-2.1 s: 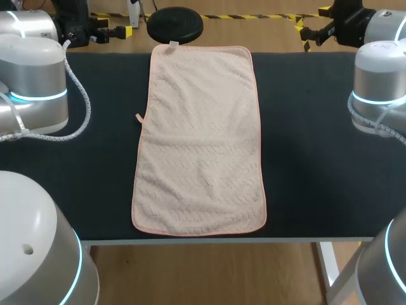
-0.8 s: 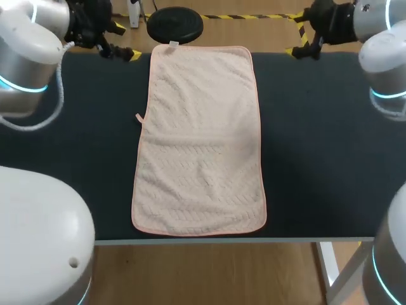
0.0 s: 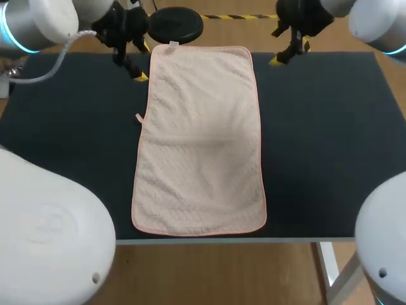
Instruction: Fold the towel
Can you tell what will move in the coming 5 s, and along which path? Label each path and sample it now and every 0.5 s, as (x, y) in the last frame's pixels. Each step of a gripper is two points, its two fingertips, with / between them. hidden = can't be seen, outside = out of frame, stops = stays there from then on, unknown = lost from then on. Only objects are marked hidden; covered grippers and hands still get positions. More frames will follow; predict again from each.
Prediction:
robot's left gripper: (149, 55)/(147, 78) (155, 72)/(152, 91) (158, 76)/(156, 94) (164, 86)/(161, 104) (164, 100)/(162, 119) (163, 102)/(162, 120) (164, 103)/(162, 122) (165, 103)/(163, 122) (165, 106)/(164, 123) (166, 113)/(165, 116) (166, 104)/(166, 104)
robot's right gripper: (270, 65)/(271, 40) (262, 85)/(260, 62) (258, 89)/(254, 67) (252, 102)/(249, 81) (246, 115)/(244, 95) (244, 120)/(242, 101) (244, 124)/(243, 104) (244, 128)/(243, 109) (243, 127)/(242, 110) (243, 119)/(243, 116) (243, 109)/(243, 108)

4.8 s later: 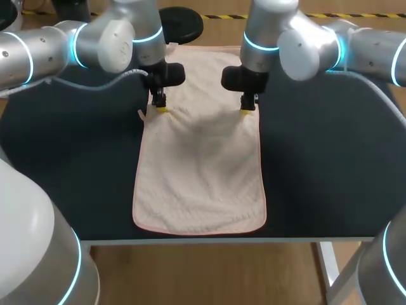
pink towel: (200, 140) (201, 130) (203, 91) (200, 35) (206, 56) (210, 75) (210, 96) (209, 102) (209, 96) stops
robot's left gripper: (165, 111)/(165, 112) (164, 85)/(164, 86) (159, 23)/(159, 23) outside outside (170, 48)/(170, 48) (164, 84)/(164, 84) (170, 84)/(170, 84) (172, 73)/(172, 73) (170, 70)/(171, 74) (168, 56)/(168, 72)
robot's right gripper: (243, 115)/(243, 115) (247, 87)/(247, 87) (249, 27)/(249, 27) outside outside (254, 44)/(254, 44) (260, 75)/(260, 75) (256, 81)/(256, 80) (255, 71)/(255, 71) (251, 71)/(252, 66) (251, 77)/(253, 55)

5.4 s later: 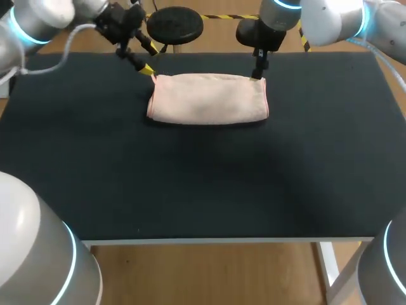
robot's left gripper: (157, 55)/(154, 72) (148, 61)/(143, 80) stops
robot's right gripper: (252, 82)/(254, 60) (254, 81)/(255, 60) (260, 80)/(258, 58) (257, 77)/(258, 56) (248, 78)/(260, 62) (252, 80)/(271, 75) (250, 86)/(269, 94) (252, 89)/(272, 98) (250, 92)/(269, 100) (247, 95)/(266, 102) (241, 95)/(259, 103)

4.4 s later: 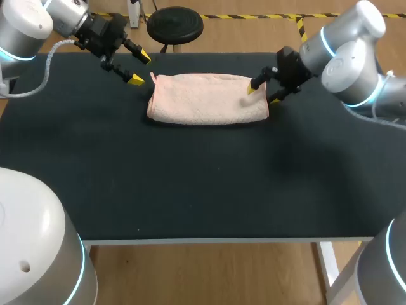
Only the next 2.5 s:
pink towel: (208, 99) (208, 99) (208, 99) (203, 98) (191, 96) (179, 94)
robot's right gripper: (247, 94)/(266, 102) (242, 95)/(261, 102) (246, 97)/(256, 101) (242, 87)/(244, 87) (203, 78)/(204, 78) (162, 80)/(163, 79)

